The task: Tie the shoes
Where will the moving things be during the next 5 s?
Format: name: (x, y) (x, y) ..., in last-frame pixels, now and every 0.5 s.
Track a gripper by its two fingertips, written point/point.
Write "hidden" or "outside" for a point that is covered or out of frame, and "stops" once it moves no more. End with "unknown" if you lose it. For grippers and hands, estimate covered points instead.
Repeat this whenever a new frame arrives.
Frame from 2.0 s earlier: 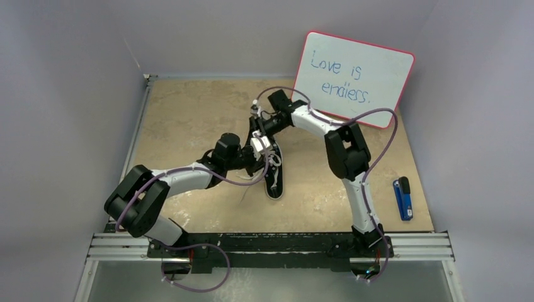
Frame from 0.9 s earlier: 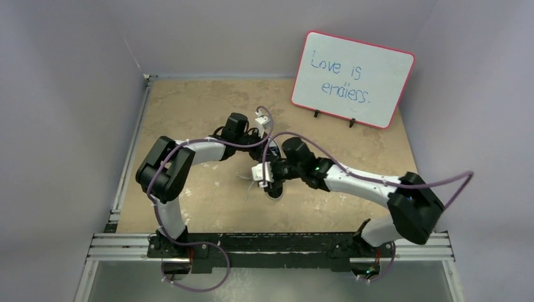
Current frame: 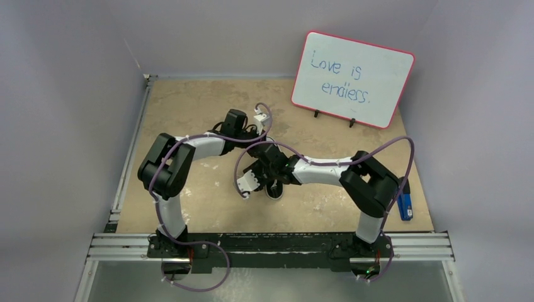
robot's left gripper: (273, 157)/(273, 157) (273, 157)/(273, 157) (272, 158)/(272, 158) (272, 159)/(272, 160) (272, 157)/(272, 157) (272, 157)/(272, 157) (272, 156)/(272, 156) (272, 154)/(273, 155) (271, 155)/(272, 156) (268, 173)/(268, 173) (260, 177)/(264, 178)
robot's right gripper: (257, 174)/(253, 166) (250, 173)/(250, 173) (257, 171)/(257, 171) (286, 178)/(286, 178) (297, 190)/(299, 189) (284, 172)/(288, 164) (276, 171)/(278, 166) stops

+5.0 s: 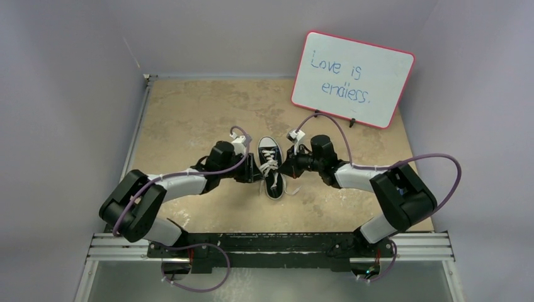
robot's left gripper: (259, 176)/(265, 177) (263, 146)/(274, 150) (271, 161)/(275, 162) (270, 161)/(275, 163) (269, 162)/(274, 164) (272, 164)/(273, 164) (272, 163)/(272, 163) (272, 162)/(273, 162) (272, 161)/(273, 162) (273, 157)/(273, 157) (278, 159)/(279, 159)
robot's right gripper: (277, 169)/(277, 169) (277, 172)/(277, 172) (277, 172)/(277, 172) (275, 167)/(275, 167) (275, 167)/(275, 167) (274, 166)/(274, 166) (278, 154)/(281, 152) (274, 157)/(275, 156) stops

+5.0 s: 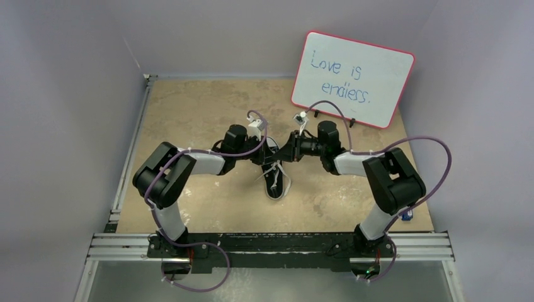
robot's left gripper: (278, 159)/(278, 159) (275, 158)/(276, 158) (276, 159)/(277, 159) (276, 159)/(277, 160) (276, 160)/(276, 161) (275, 161)/(276, 161) (264, 158)/(271, 162) (262, 155)/(270, 159) (268, 155)/(268, 156) (260, 167)/(261, 167) (256, 169)/(257, 169)
robot's right gripper: (272, 155)/(274, 154) (283, 154)/(285, 153) (276, 158)/(278, 157) (274, 158)/(276, 157) (273, 159)/(274, 158) (274, 159)/(274, 159) (275, 159)/(275, 159) (276, 159)/(276, 159) (277, 160)/(277, 160) (284, 162)/(284, 162) (287, 157)/(287, 157)

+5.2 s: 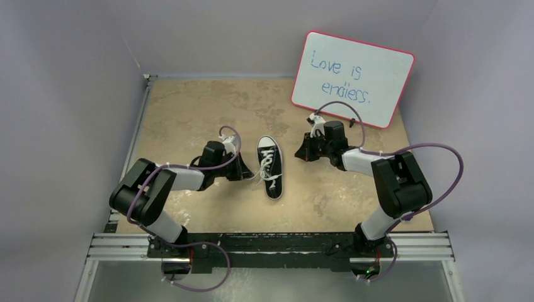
robot's left gripper: (253, 175)/(254, 175) (255, 174)/(256, 174) (258, 171)/(259, 171) (259, 171)/(260, 171) (260, 170)/(261, 170) (259, 173)/(260, 173) (258, 174)/(259, 174) (256, 177)/(257, 177) (256, 177)/(257, 177) (240, 171)/(252, 171) (213, 109)/(230, 108)
robot's right gripper: (295, 154)/(295, 154) (281, 154)/(286, 152) (270, 152)/(278, 153) (270, 158)/(277, 160) (268, 160)/(271, 161) (271, 161)/(272, 161) (272, 159)/(272, 159) (284, 159)/(284, 159) (291, 161)/(291, 161) (285, 144)/(301, 144) (314, 126)/(337, 125)

